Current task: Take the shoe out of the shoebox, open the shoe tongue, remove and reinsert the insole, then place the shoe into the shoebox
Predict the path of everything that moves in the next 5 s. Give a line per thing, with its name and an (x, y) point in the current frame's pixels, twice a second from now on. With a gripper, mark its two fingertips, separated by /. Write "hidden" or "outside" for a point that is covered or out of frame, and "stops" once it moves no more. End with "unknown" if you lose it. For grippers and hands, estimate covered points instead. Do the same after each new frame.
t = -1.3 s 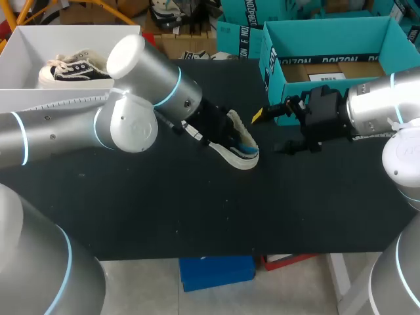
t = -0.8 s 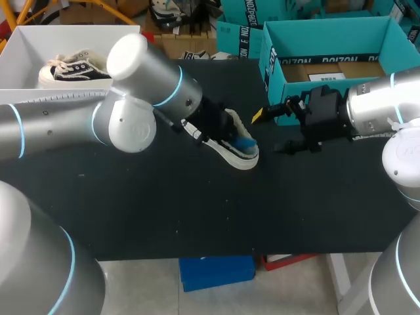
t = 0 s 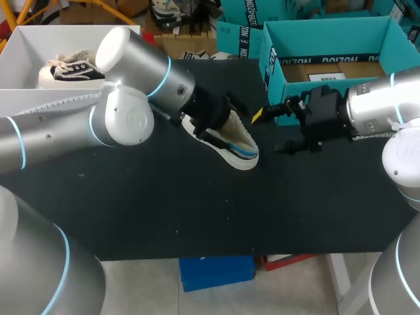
canvas sneaker: (220, 136) (220, 136) (220, 136) (220, 136) (220, 136) (220, 136) (219, 137) (212, 139) (200, 137) (204, 133) (216, 132)
white and blue insole: (224, 136) (224, 136) (224, 136) (224, 136) (224, 136) (224, 136) (223, 137) (215, 140) (204, 139) (207, 136) (219, 135)
robot's left gripper: (251, 113)/(235, 141) (251, 130)/(235, 155) (250, 136)/(240, 151) (234, 130)/(220, 147) (224, 127)/(208, 143) (220, 129)/(219, 130) (221, 128)/(220, 128) (211, 134)/(211, 135) (198, 123)/(197, 123) (201, 125)/(200, 125) (215, 120)/(214, 120)

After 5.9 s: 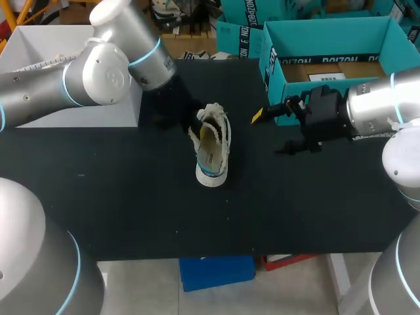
robot's left gripper: (204, 134)/(203, 134) (205, 134)/(197, 135) (218, 126)/(190, 131) (213, 135)/(186, 149) (209, 149)/(187, 167) (208, 156)/(202, 162) (207, 157)/(205, 158) (207, 158)/(205, 159) (211, 153)/(201, 166) (215, 152)/(204, 166) (209, 159)/(208, 160)

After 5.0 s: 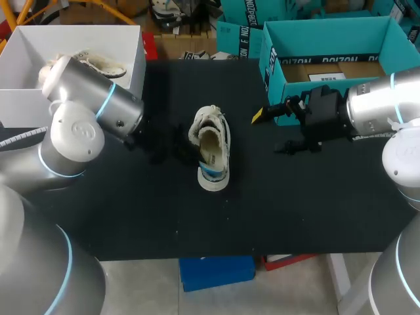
white and blue insole: (211, 146) (211, 146) (212, 144) (214, 141) (215, 140) (218, 139) (223, 136) (224, 135) (225, 139) (226, 142) (227, 144)
robot's left gripper: (209, 159)/(208, 160) (210, 159)/(209, 161) (213, 158)/(212, 159) (216, 155)/(216, 157) (217, 152)/(217, 153) (216, 153)/(215, 154) (216, 153)/(215, 154) (214, 160)/(214, 161) (214, 165)/(214, 166) (215, 168)/(215, 169) (215, 170)/(215, 171)
robot's right gripper: (254, 122)/(272, 146) (254, 122)/(272, 146) (254, 122)/(272, 146) (254, 122)/(272, 146) (253, 118)/(270, 143) (251, 112)/(267, 139) (250, 105)/(265, 134) (249, 103)/(261, 131) (244, 109)/(255, 135) (238, 121)/(247, 142) (231, 125)/(239, 142)

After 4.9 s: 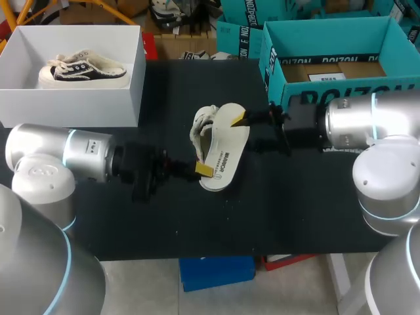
white and blue insole: (226, 146) (230, 139) (230, 140) (229, 139) (228, 139) (228, 139) (228, 139) (228, 139) (230, 140) (218, 151) (199, 165)
robot's left gripper: (215, 171)/(214, 172) (218, 169)/(218, 170) (218, 169)/(218, 170) (218, 165)/(217, 168) (204, 140)/(207, 164) (211, 120)/(216, 146) (219, 111)/(225, 137) (226, 113)/(230, 131) (230, 122)/(230, 123) (219, 132)/(219, 133) (198, 151)/(197, 152)
robot's right gripper: (232, 125)/(241, 143) (228, 127)/(234, 139) (230, 134)/(231, 136) (230, 134)/(231, 135) (230, 134)/(231, 135) (230, 134)/(231, 135) (230, 134)/(231, 135) (230, 134)/(231, 135) (231, 133)/(231, 135) (235, 127)/(248, 146) (250, 139)/(272, 166)

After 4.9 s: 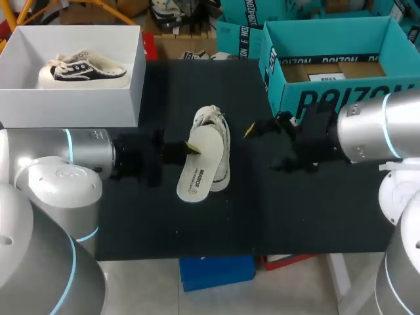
white and blue insole: (201, 163) (192, 171) (197, 169) (204, 168) (210, 166) (211, 162) (212, 160) (212, 157) (212, 152) stops
robot's left gripper: (201, 148)/(201, 149) (191, 157)/(191, 158) (198, 161)/(197, 162) (208, 157)/(206, 158) (212, 154)/(211, 155) (211, 150)/(210, 151) (210, 149)/(209, 149) (212, 143)/(211, 144) (210, 137)/(209, 138) (208, 135)/(207, 135) (228, 126)/(212, 140)
robot's right gripper: (247, 135)/(269, 161) (264, 150)/(288, 179) (266, 150)/(291, 179) stops

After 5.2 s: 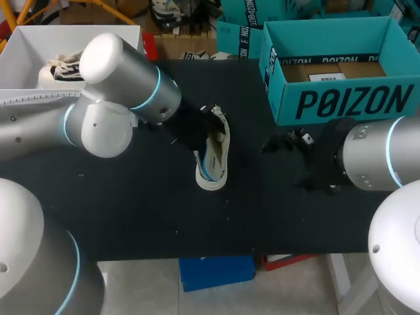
white and blue insole: (211, 152) (211, 152) (212, 151) (213, 148) (213, 146) stops
robot's left gripper: (227, 127)/(210, 143) (218, 137)/(207, 146) (215, 147)/(209, 151) (211, 149)/(210, 149) (210, 143)/(209, 144) (210, 137)/(209, 138) (213, 136)/(212, 137) (217, 139)/(208, 146) (215, 143)/(214, 143) (212, 136)/(211, 137) (212, 136)/(211, 137)

